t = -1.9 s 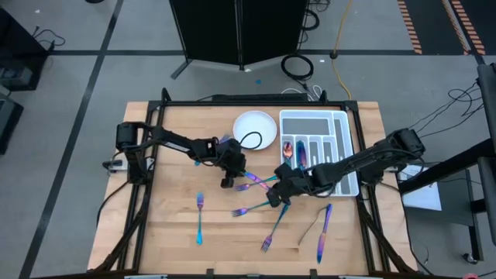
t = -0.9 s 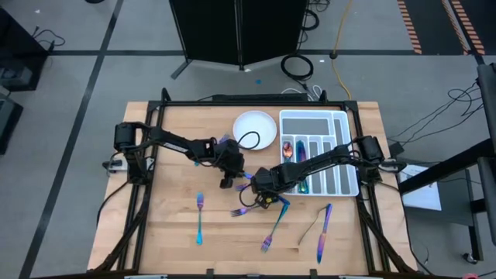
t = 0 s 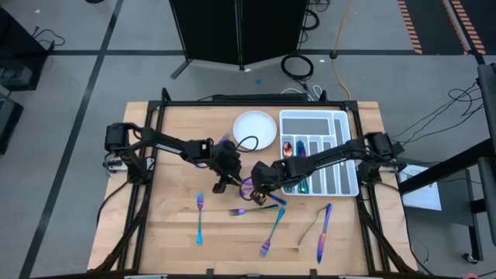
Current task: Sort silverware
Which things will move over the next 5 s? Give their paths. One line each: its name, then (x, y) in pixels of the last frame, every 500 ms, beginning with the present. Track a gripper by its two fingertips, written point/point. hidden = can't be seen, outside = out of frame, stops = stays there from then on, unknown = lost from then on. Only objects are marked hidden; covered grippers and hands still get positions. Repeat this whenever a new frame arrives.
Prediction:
robot's left gripper: (241, 182)/(239, 186) (243, 180)/(241, 184) (245, 180)/(243, 184) (244, 178)/(243, 182) (255, 181)/(254, 186) (271, 194)/(269, 198) (272, 196)/(269, 203) (271, 192)/(268, 199) (266, 195)/(264, 200) stops
robot's right gripper: (259, 186)/(259, 186) (262, 191)/(264, 188) (266, 197)/(269, 193) (269, 197)/(270, 196) (263, 191)/(263, 191) (289, 198)/(290, 198) (297, 205)/(297, 205) (297, 204)/(297, 204) (295, 201)/(295, 201) stops

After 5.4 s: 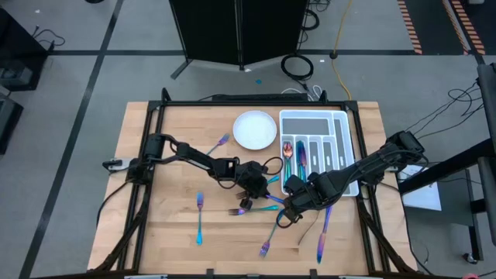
iridescent table knife: (263, 195) (262, 195) (260, 195) (258, 193) (257, 193) (256, 193) (256, 193) (256, 193) (254, 196) stops
robot's left gripper: (267, 195)/(266, 197) (267, 195)/(266, 197) (264, 198)/(263, 200) (262, 193)/(261, 195) (261, 192)/(260, 194) (263, 189)/(262, 191) (262, 191)/(260, 196) (260, 193)/(257, 200) (257, 197)/(257, 197) (255, 196)/(255, 196) (244, 193)/(244, 193)
robot's right gripper: (296, 199)/(296, 199) (296, 199)/(296, 199) (284, 203)/(284, 203) (278, 206)/(279, 204) (270, 204)/(272, 196) (267, 202)/(269, 196) (269, 200)/(271, 194) (269, 200)/(272, 193) (269, 199)/(271, 192) (268, 205)/(269, 198) (268, 205)/(270, 199)

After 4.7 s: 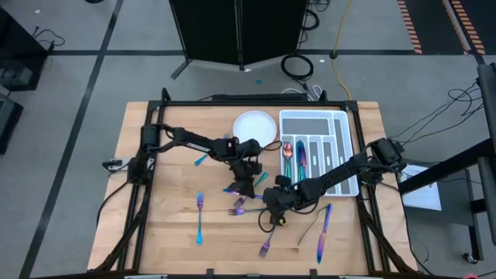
robot's left gripper: (253, 198)/(253, 198) (236, 188)/(236, 188) (239, 189)/(239, 189) (240, 187)/(239, 188) (241, 186)/(240, 188) (242, 183)/(241, 185) (239, 179)/(235, 188) (230, 181)/(226, 189) (223, 180)/(219, 188) (227, 184)/(222, 192) (226, 185)/(224, 193)
robot's right gripper: (268, 205)/(269, 198) (268, 204)/(270, 197) (276, 203)/(276, 203) stops

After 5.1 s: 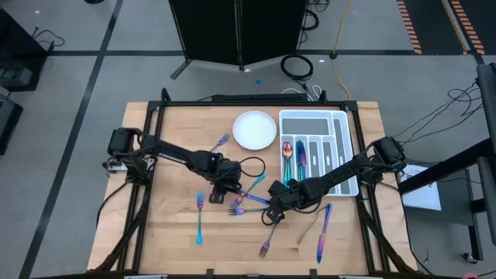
robot's left gripper: (226, 185)/(225, 192) (228, 185)/(227, 190) (229, 185)/(228, 187) (230, 180)/(230, 182) (226, 184)/(225, 186) (227, 188)/(226, 190) (230, 188)/(229, 190) (230, 185)/(227, 191) (221, 181)/(224, 183) (221, 182)/(225, 185) (225, 184)/(229, 187)
robot's right gripper: (278, 202)/(278, 202) (278, 202)/(278, 202) (277, 201)/(277, 201) (264, 195)/(265, 193) (270, 194)/(271, 192) (276, 196)/(276, 196) stops

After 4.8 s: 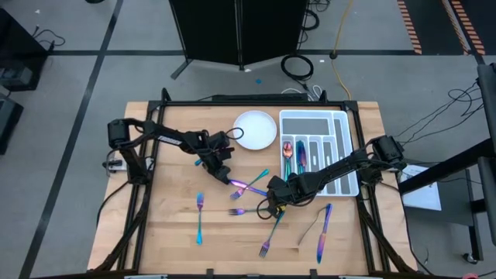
iridescent table knife: (251, 189) (251, 191) (250, 195) (247, 195) (244, 198) (237, 206) stops
iridescent fork: (250, 184) (250, 187) (249, 190) (249, 191) (250, 193) (254, 198) (258, 196) stops
robot's left gripper: (222, 185)/(226, 188) (228, 185)/(231, 188) (226, 191)/(228, 193) (230, 192)/(231, 195) (229, 196)/(231, 198) (229, 203)/(230, 206) (230, 206)/(231, 209) (233, 204)/(234, 207) (240, 188)/(241, 197) (238, 198)/(239, 207) (243, 198)/(245, 208)
robot's right gripper: (277, 197)/(277, 197) (277, 197)/(277, 197) (277, 196)/(277, 196) (276, 196)/(276, 196) (273, 195)/(273, 195) (266, 197)/(266, 197) (263, 198)/(264, 198) (263, 198)/(263, 198) (266, 199)/(267, 198) (275, 187)/(276, 186) (280, 185)/(281, 184)

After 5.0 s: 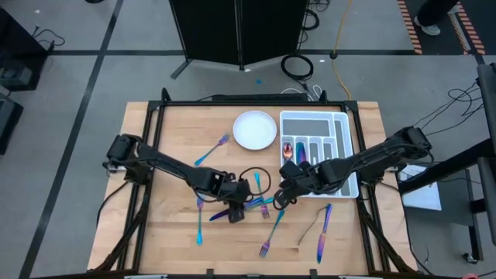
iridescent table knife: (236, 208) (236, 208) (236, 208) (236, 208) (236, 207) (229, 194) (277, 179) (295, 169) (297, 166) stops
robot's left gripper: (243, 198)/(245, 208) (242, 200)/(245, 211) (241, 200)/(244, 211) (239, 203)/(241, 214) (239, 205)/(240, 208) (231, 192)/(230, 194) (278, 174)/(276, 176) (304, 168)/(302, 169) (302, 166)/(300, 165) (301, 168)/(299, 168) (302, 170)/(300, 170)
robot's right gripper: (280, 185)/(281, 184) (285, 184)/(286, 183) (285, 184)/(286, 183) (285, 184)/(286, 183) (285, 184)/(287, 183) (294, 179)/(295, 177) (313, 168)/(313, 167) (315, 164)/(316, 163) stops

